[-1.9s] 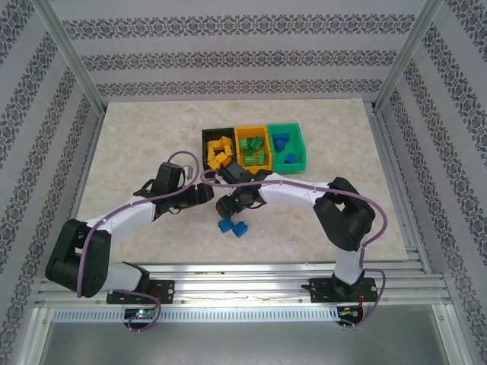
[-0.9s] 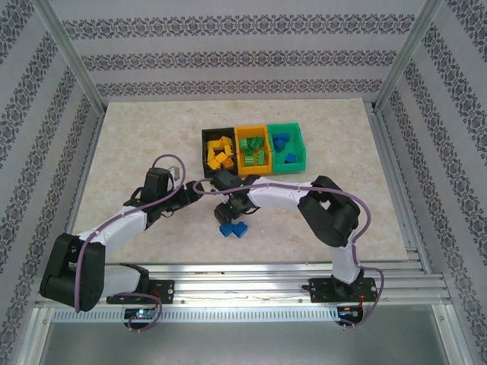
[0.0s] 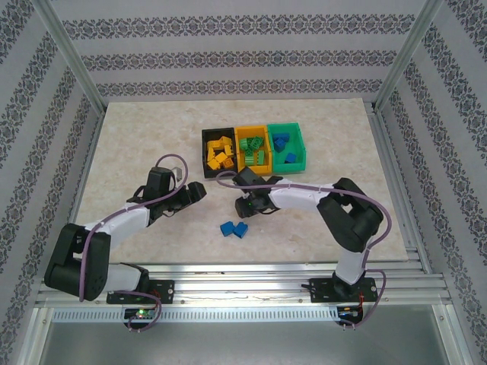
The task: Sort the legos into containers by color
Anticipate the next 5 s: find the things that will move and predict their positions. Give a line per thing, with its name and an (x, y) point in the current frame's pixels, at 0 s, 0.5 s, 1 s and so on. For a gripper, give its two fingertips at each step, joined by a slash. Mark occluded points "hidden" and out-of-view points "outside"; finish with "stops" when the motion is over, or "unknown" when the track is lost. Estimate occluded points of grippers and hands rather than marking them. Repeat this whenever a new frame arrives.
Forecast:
blue lego brick: hidden hidden (281, 160) hidden hidden hidden (283, 151) stops
robot's left gripper: (190, 199)/(204, 191) (192, 198)/(205, 190) (201, 196)/(214, 190) (208, 204)/(223, 202) (210, 206)/(226, 205) (213, 213)/(229, 213) (217, 226)/(233, 231) (217, 223)/(233, 231) (222, 226)/(232, 233) (229, 223)/(235, 227) (271, 170)/(277, 174)
robot's right gripper: (242, 210)/(250, 207) (260, 197)/(269, 195) (276, 167)/(284, 169) (271, 147)/(280, 150) (274, 145)/(285, 150) (284, 156)/(296, 160) (291, 174)/(304, 179) (293, 178)/(306, 182) (295, 180)/(308, 184) (295, 183)/(308, 187) (295, 189)/(308, 193)

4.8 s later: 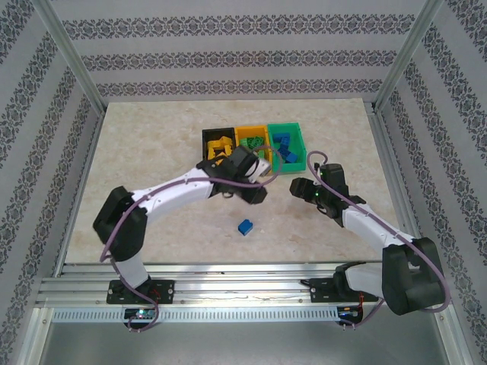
blue lego brick: (245, 227) (245, 227) (245, 227) (245, 227) (245, 227) hidden hidden hidden hidden hidden (286, 144)
robot's left gripper: (255, 191)/(261, 196) (282, 144)/(289, 148) (272, 144)/(287, 148) (249, 153)/(266, 157) (219, 179)/(236, 180) (205, 184)/(221, 181) (202, 185)/(218, 182) (201, 187)/(216, 184) (201, 187)/(216, 183) (200, 187)/(216, 184) (197, 185)/(212, 182)
robot's right gripper: (294, 185)/(307, 189) (298, 195)/(311, 199) (288, 204)/(301, 207) (272, 215)/(286, 217) (249, 218)/(262, 215) (235, 227)/(247, 219) (240, 236)/(252, 227) (238, 229)/(244, 225) (253, 206)/(260, 203) (282, 161)/(289, 161) (280, 138)/(291, 139)

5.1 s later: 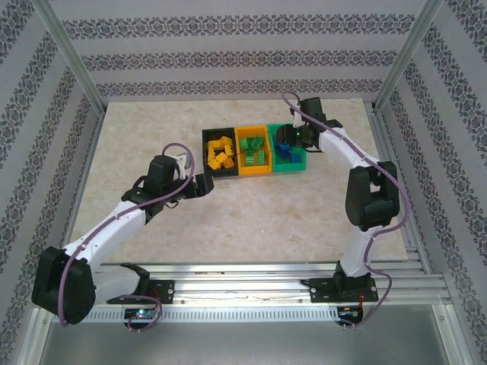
robot's left gripper: (196, 184)/(212, 182) (191, 186)/(208, 183) (154, 179)/(176, 173) (133, 186)/(160, 178) (123, 188)/(151, 179) (132, 180)/(159, 177) (138, 175)/(165, 173) (140, 170)/(166, 168) stops
robot's right gripper: (280, 138)/(291, 139) (287, 148)/(300, 149) (308, 163)/(324, 163) (326, 165)/(353, 172) (340, 173)/(367, 184) (337, 175)/(363, 185) (335, 176)/(361, 185) (330, 175)/(357, 182) (326, 169)/(353, 174) (317, 166)/(343, 168) (317, 165)/(343, 166)

